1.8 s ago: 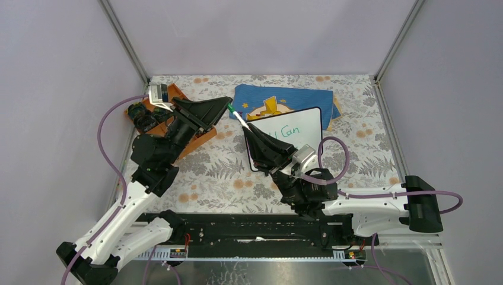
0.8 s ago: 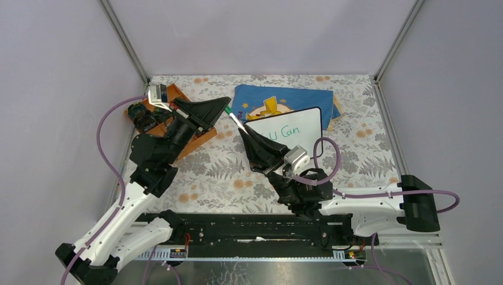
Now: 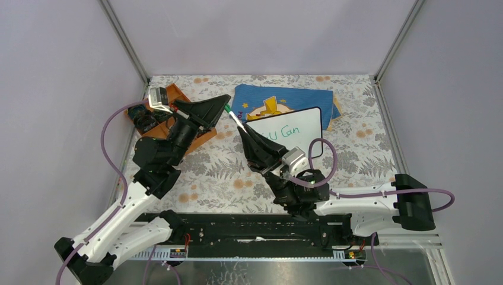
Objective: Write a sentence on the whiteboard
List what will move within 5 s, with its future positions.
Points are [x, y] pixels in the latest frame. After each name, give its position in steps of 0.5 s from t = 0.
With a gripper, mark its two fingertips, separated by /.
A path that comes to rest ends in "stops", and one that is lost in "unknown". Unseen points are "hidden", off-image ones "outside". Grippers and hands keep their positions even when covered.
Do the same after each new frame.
robot's left gripper: [232, 97]/[232, 97] [236, 96]/[236, 96] [233, 95]/[233, 95] [226, 100]/[225, 99] [240, 119]/[238, 118] [228, 109]/[229, 109] [232, 109]/[233, 109] [237, 109]/[237, 109] [236, 113]/[239, 113] [240, 117]/[242, 118] [240, 119]/[241, 120]

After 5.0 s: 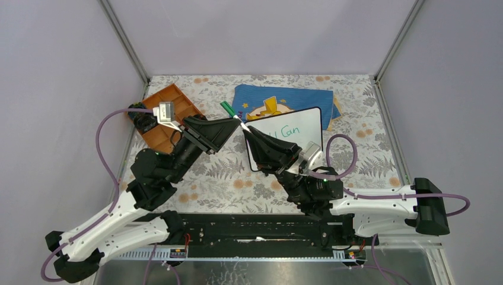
white marker with green cap: [244, 125] [245, 124] [242, 123] [237, 121] [218, 124] [217, 143] [224, 164] [226, 174] stops
robot's left gripper: [240, 119]/[242, 120] [246, 119]/[248, 120] [248, 119]/[248, 119] [241, 115]/[241, 115] [210, 112]/[210, 112] [230, 145]/[231, 145] [225, 162]/[226, 162] [226, 171]/[226, 171] stops
robot's right gripper: [246, 128]/[248, 126] [247, 127]/[249, 125] [246, 129]/[248, 127] [237, 141]/[261, 121] [283, 138]/[306, 128] [275, 152]/[300, 143] [274, 157]/[297, 151] [284, 152]/[309, 149] [290, 151]/[313, 147] stops

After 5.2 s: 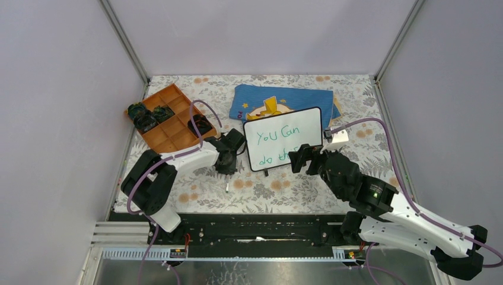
robot's left gripper: [228, 173]/[230, 173] [225, 174]/[230, 175] [225, 176]/[229, 176] [227, 173]/[228, 173] [226, 171]/[231, 171] [224, 168]/[234, 168] [222, 148]/[241, 147] [199, 134]/[222, 130] [196, 142]/[219, 138] [192, 113]/[217, 112] [186, 67]/[213, 66]
robot's right gripper: [290, 152]/[314, 149] [291, 152]/[314, 149] [291, 152]/[314, 149] [292, 153]/[316, 149] [292, 154]/[316, 150] [292, 154]/[316, 151] [291, 150]/[315, 147] [282, 129]/[309, 124] [293, 88]/[320, 93] [343, 76]/[373, 85] [300, 57]/[336, 59]

